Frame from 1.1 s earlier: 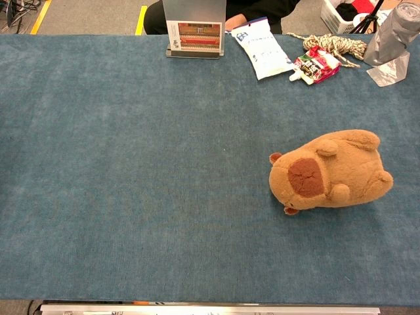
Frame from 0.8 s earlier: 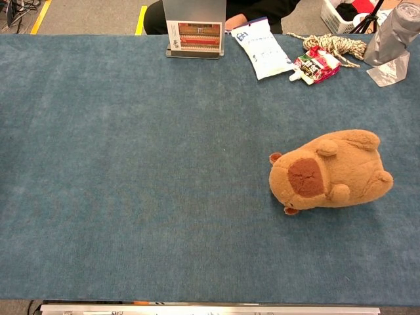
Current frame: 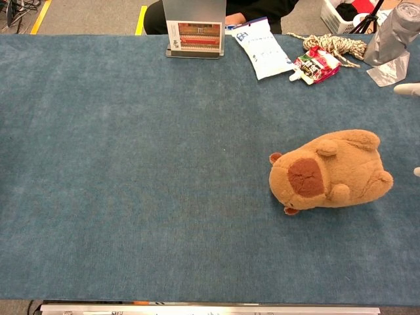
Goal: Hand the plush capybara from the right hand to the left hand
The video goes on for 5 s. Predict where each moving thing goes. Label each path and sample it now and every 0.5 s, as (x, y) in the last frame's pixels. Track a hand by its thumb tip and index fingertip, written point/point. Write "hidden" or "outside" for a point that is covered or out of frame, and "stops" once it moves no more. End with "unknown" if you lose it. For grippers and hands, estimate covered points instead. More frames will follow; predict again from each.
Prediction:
brown plush capybara: (330, 171) (330, 171) (328, 167) (324, 160) (319, 149) (307, 129) (278, 102) (251, 77) (238, 70) (235, 71) (232, 70)
left robot hand: outside outside outside outside outside outside (31, 134)/(29, 89) (62, 130)/(59, 76) (99, 108)/(101, 62) (128, 86)/(138, 55) (154, 116)/(167, 65)
right robot hand: (415, 171)/(396, 89) (388, 198)/(356, 127) (371, 196)/(345, 124) (360, 181)/(343, 124) (359, 168)/(345, 113) (351, 152)/(337, 90) (328, 128)/(314, 58) (304, 106)/(291, 28) (293, 100)/(280, 19) (289, 101)/(276, 21) (286, 100)/(274, 20)

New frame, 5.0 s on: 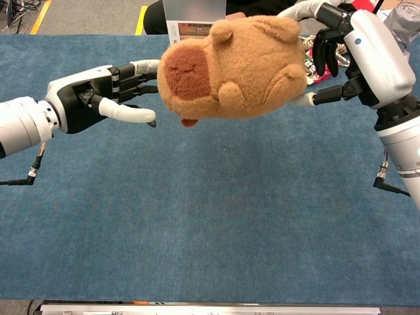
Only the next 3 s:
brown plush capybara: (232, 70) (224, 78) (218, 84) (210, 85) (199, 85) (192, 85) (194, 79)
left robot hand: (154, 116)/(167, 65) (165, 107)/(175, 63) (169, 99)/(180, 61) (168, 90)/(175, 58) (162, 76)/(162, 54) (157, 66)/(156, 51) (157, 66)/(156, 51)
right robot hand: (286, 100)/(274, 19) (279, 107)/(265, 28) (271, 112)/(258, 34) (263, 116)/(251, 41) (254, 123)/(245, 48) (257, 130)/(244, 40) (262, 120)/(263, 6)

